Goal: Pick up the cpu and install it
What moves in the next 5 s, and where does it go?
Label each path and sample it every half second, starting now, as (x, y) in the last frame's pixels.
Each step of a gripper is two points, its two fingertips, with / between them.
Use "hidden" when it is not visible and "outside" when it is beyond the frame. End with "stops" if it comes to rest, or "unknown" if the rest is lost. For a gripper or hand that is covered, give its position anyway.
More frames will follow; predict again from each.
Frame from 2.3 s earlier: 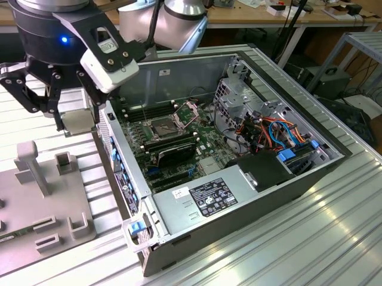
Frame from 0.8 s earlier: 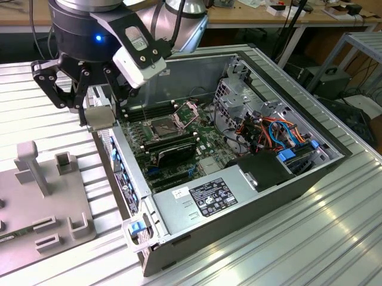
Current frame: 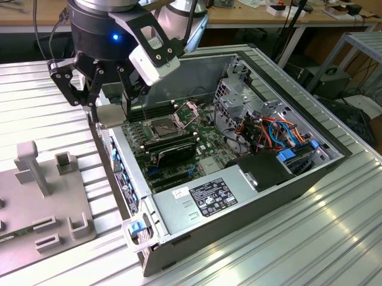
silver square CPU chip: (112, 116) (118, 114) (125, 113) (131, 112) (138, 111) (143, 110) (148, 108) (154, 107) (160, 106) (165, 105) (170, 104)
gripper: (126, 114)/(99, 120) (132, 113)/(105, 118) (139, 112)/(113, 117) (145, 110)/(119, 116) (150, 109)/(125, 114) (155, 108)/(130, 113) (160, 107)/(136, 112) (165, 106)/(141, 111) (170, 105)/(147, 110) (176, 104)/(153, 109) (180, 103)/(158, 108)

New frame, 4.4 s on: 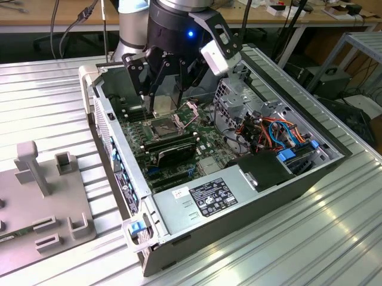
silver square CPU chip: (164, 105) (169, 104) (174, 103) (180, 102) (186, 101) (190, 100) (195, 99) (199, 99) (201, 98) (201, 97) (199, 95)
gripper: (175, 104)/(152, 109) (179, 103)/(157, 108) (184, 103)/(162, 107) (190, 101)/(168, 105) (194, 100)/(173, 104) (199, 99)/(178, 104) (203, 99)/(183, 103) (207, 98)/(187, 102) (209, 97)/(190, 101) (208, 96)/(189, 100) (205, 92)/(185, 96)

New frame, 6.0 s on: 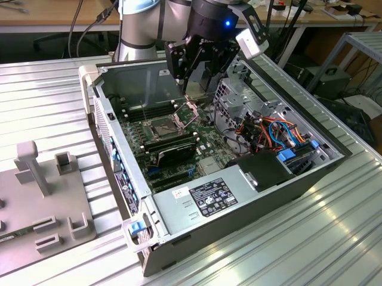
silver square CPU chip: (195, 90) (194, 89) (193, 88) (192, 86) (192, 86) (191, 86) (190, 89) (190, 92) (189, 94) stops
gripper: (202, 89)/(183, 92) (201, 88)/(182, 91) (199, 86)/(180, 89) (199, 85)/(180, 88) (199, 85)/(179, 88) (198, 85)/(179, 88) (198, 88)/(179, 91) (197, 92)/(178, 95) (196, 95)/(177, 98) stops

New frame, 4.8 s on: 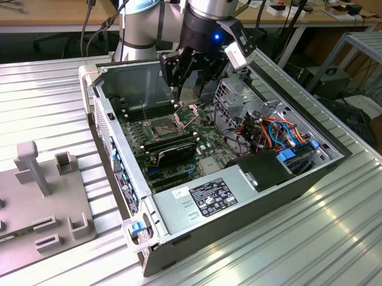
silver square CPU chip: (188, 96) (188, 96) (186, 96) (182, 98) (180, 99) (178, 99) (177, 100) (174, 101) (173, 103) stops
gripper: (196, 95)/(177, 98) (196, 95)/(177, 98) (195, 96)/(176, 99) (192, 97)/(174, 100) (187, 97)/(169, 100) (186, 98)/(169, 101) (184, 96)/(166, 99) (182, 99)/(165, 102) (180, 102)/(163, 105) (179, 103)/(162, 107) (178, 104)/(162, 108)

